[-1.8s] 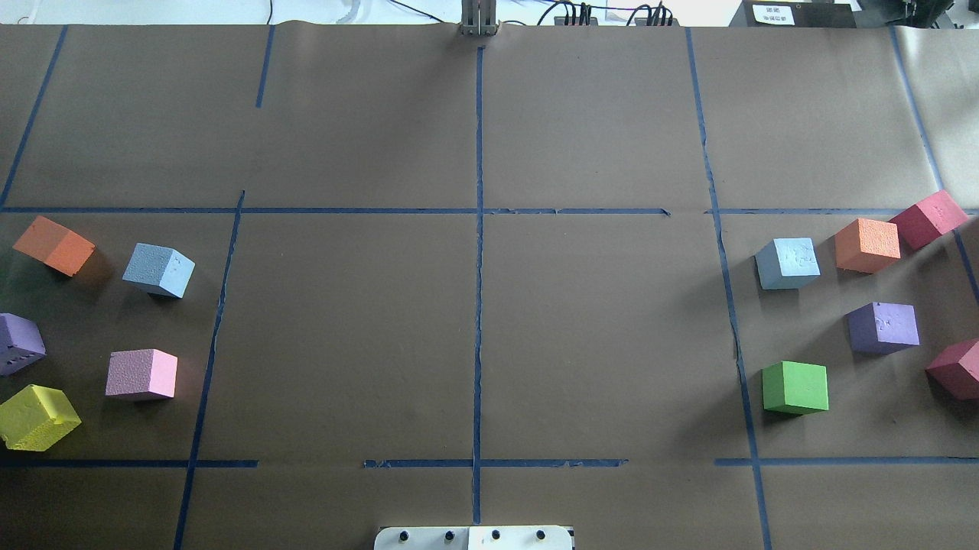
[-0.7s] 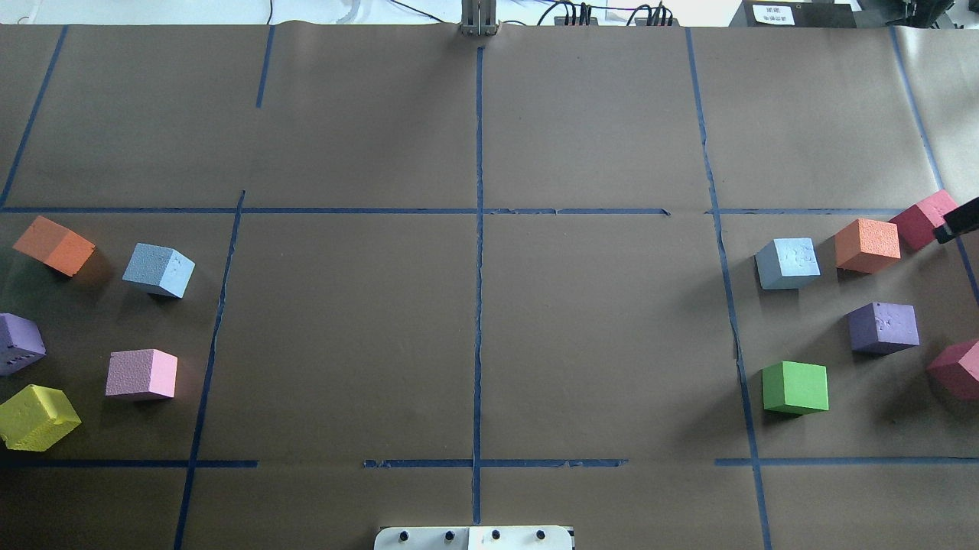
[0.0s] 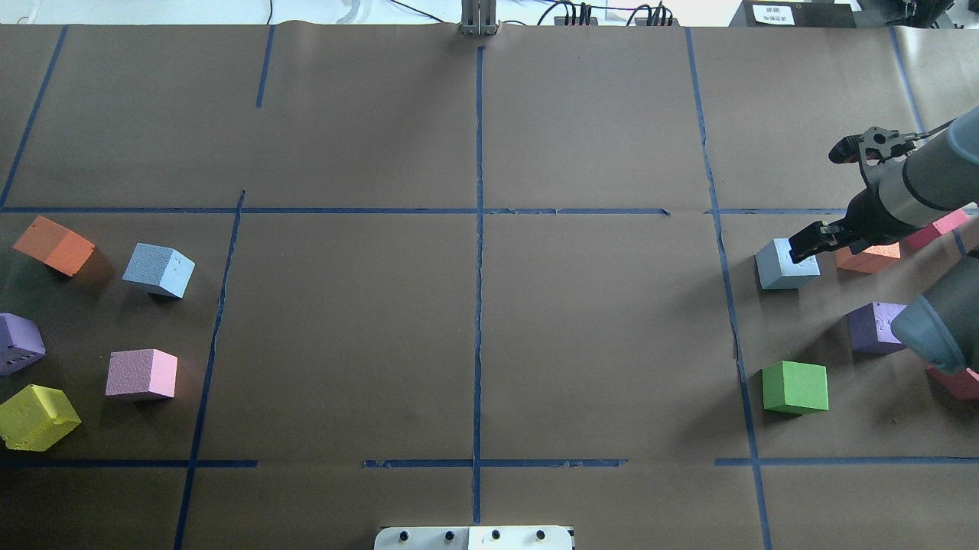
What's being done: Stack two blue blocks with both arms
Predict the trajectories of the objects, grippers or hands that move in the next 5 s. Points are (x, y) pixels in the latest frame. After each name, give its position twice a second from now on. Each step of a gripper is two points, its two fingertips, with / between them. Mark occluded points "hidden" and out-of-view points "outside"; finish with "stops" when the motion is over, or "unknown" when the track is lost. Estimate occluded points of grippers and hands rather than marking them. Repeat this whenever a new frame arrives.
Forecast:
light blue block: (788, 263) (788, 263) (788, 263) (788, 263) (785, 262) (696, 260) (486, 280) (465, 291) (471, 292) stops
robot's right gripper: (796, 258)/(851, 249) (778, 265)/(832, 255) (776, 268)/(829, 258) (763, 274)/(815, 263) (761, 272)/(800, 265) (650, 255)/(682, 250) (465, 287)/(499, 289) (450, 301)/(484, 303) (455, 300)/(493, 300) (452, 268)/(510, 270) (597, 193)/(662, 186)

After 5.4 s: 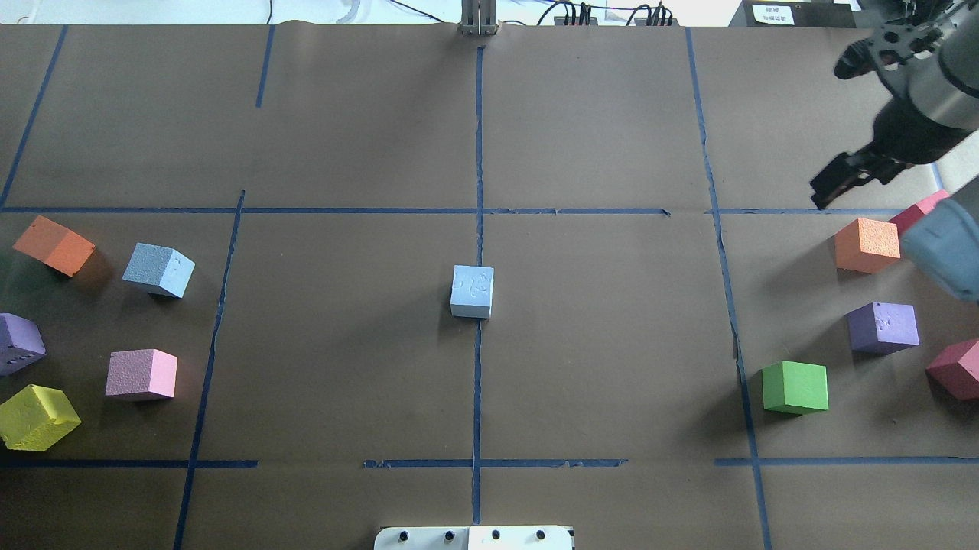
light blue block: (159, 270) (159, 270) (159, 270) (159, 270) (159, 270) (159, 270) (164, 270) (224, 250) (356, 240) (448, 257) (472, 274)
robot's left gripper: outside outside (39, 248)/(97, 251) (114, 256)/(170, 261) (128, 259)/(181, 271) (129, 263)/(182, 274) (147, 266)/(197, 274) (192, 248)/(225, 253) (351, 234)/(387, 235) (449, 257)/(486, 256) (457, 279)/(492, 280)
robot's right gripper: (812, 203)/(872, 180) outside outside stops

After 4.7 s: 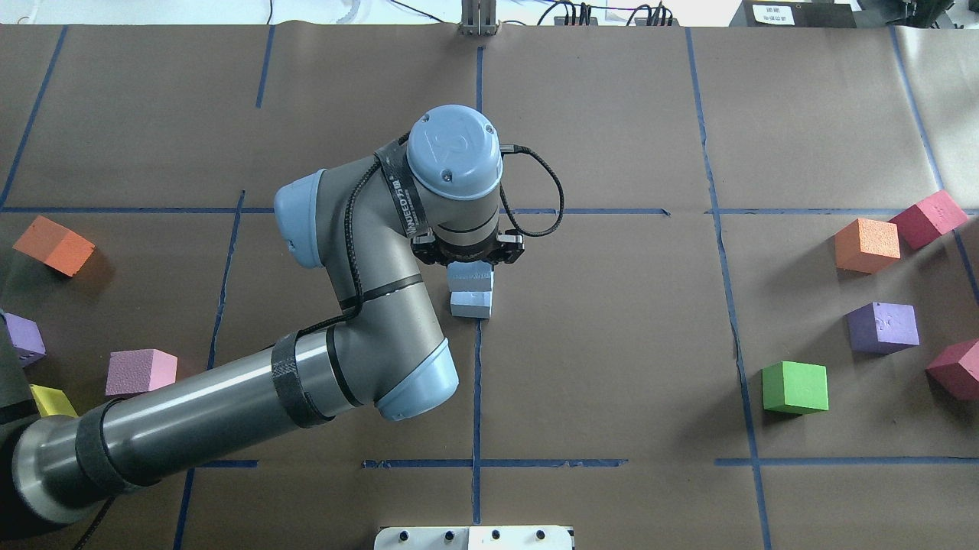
robot's left gripper: (455, 268)/(491, 268) (456, 282)/(492, 282) (458, 280)/(493, 280) (456, 278)/(492, 279) (446, 268)/(498, 268) (378, 235)/(441, 237) (106, 200)/(165, 218) outside outside outside outside

